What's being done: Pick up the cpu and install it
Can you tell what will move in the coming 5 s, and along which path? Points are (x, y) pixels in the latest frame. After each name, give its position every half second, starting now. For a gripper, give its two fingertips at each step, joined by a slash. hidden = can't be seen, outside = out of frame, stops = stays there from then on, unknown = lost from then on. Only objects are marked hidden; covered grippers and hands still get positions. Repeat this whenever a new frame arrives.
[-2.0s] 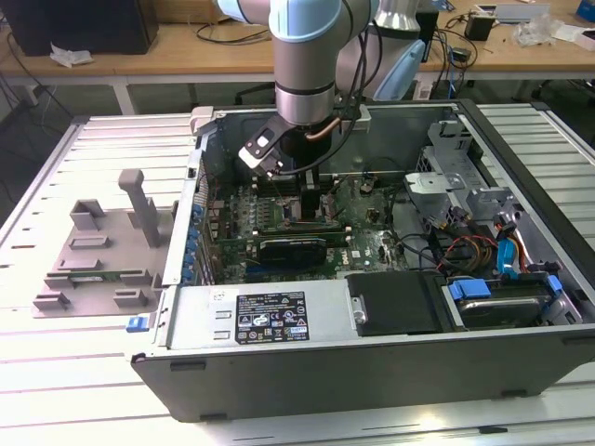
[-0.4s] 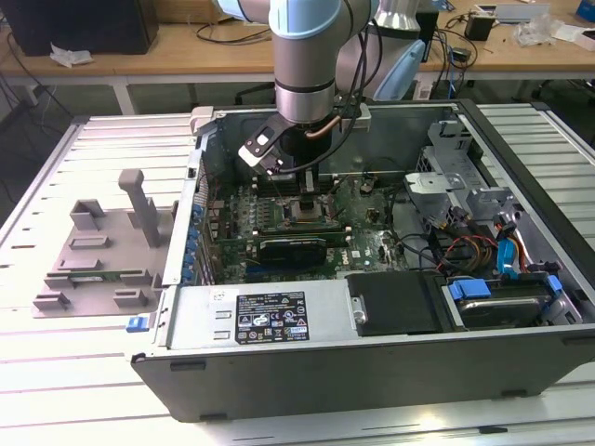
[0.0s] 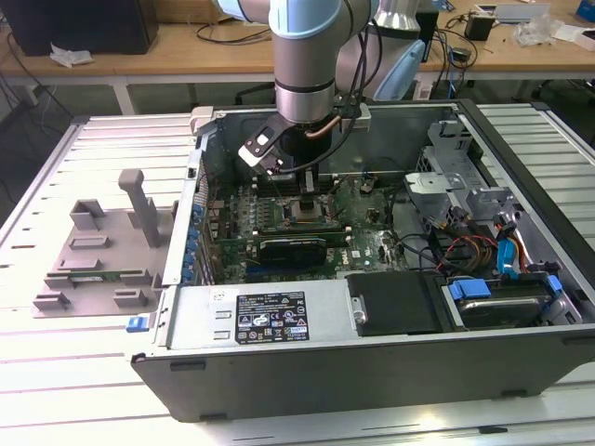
gripper: (306, 208)/(306, 208) (306, 210)/(306, 210) (306, 211)/(306, 211) (306, 211)/(306, 211) (307, 212)/(307, 212) (307, 212)/(307, 212) (308, 212)/(308, 212) (309, 212)/(309, 212) (309, 209)/(309, 209) (310, 199)/(310, 199) (310, 190)/(310, 190)

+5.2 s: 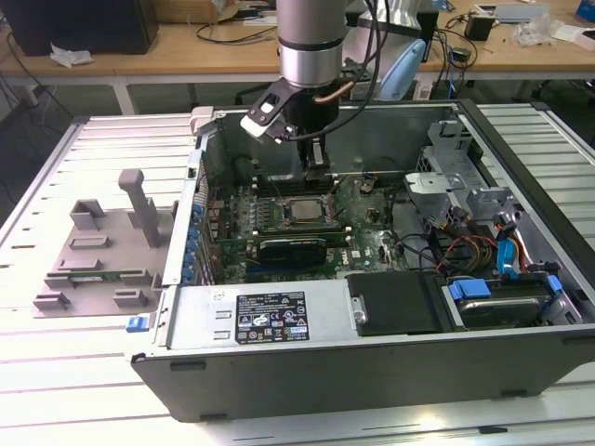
gripper: (310, 188)/(310, 188) (310, 188)/(310, 188) (310, 188)/(310, 188) (310, 188)/(310, 188) (310, 188)/(310, 188) (310, 188)/(310, 188) (311, 188)/(311, 188) (326, 188)/(326, 188) (326, 182)/(326, 181) (329, 180)/(329, 180) (343, 180)/(343, 180)

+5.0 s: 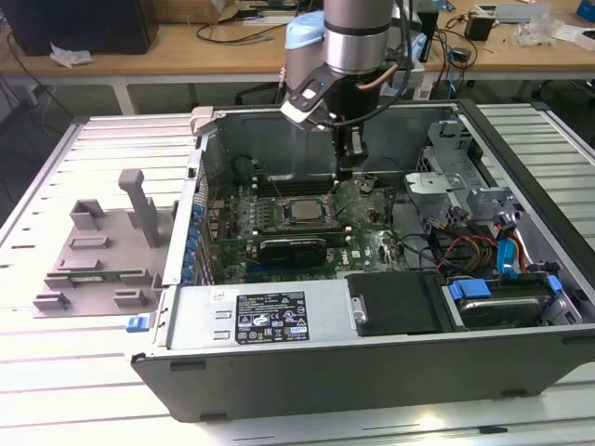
metal CPU socket retention plate: (341, 196) (341, 196) (341, 196) (341, 196) (340, 196) (336, 195) (332, 194) (326, 193) (308, 209) stops
gripper: (343, 180)/(343, 180) (360, 180)/(360, 180) (367, 187)/(367, 187) (366, 191)/(366, 191) (363, 191)/(363, 191) (356, 191)/(356, 191) (349, 191)/(349, 191) (339, 191)/(339, 191) (328, 191)/(328, 191) stops

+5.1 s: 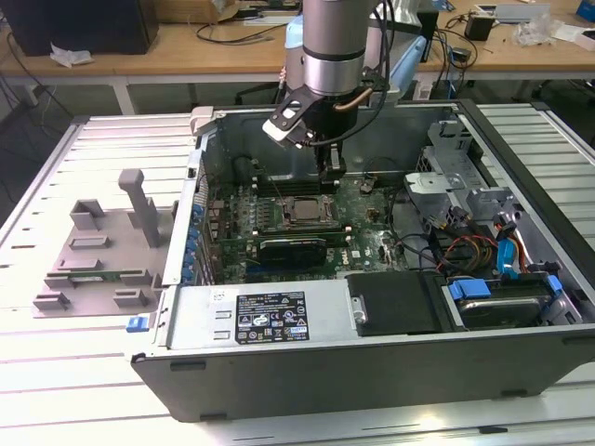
gripper: (324, 191)/(324, 191) (316, 193)/(316, 193) stops

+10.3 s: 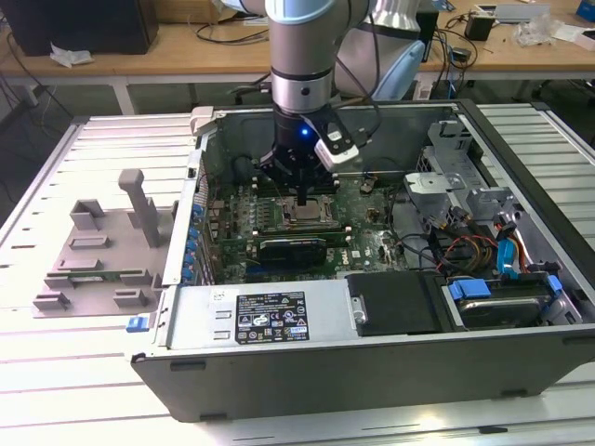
gripper: (301, 203)/(301, 203) (297, 206)/(297, 206) (293, 209)/(292, 209) (290, 212)/(290, 212) (289, 212)/(289, 212) (289, 213)/(289, 213) (289, 213)/(288, 213) (289, 212)/(289, 212) (289, 207)/(289, 207) (289, 199)/(289, 199) (289, 189)/(289, 189)

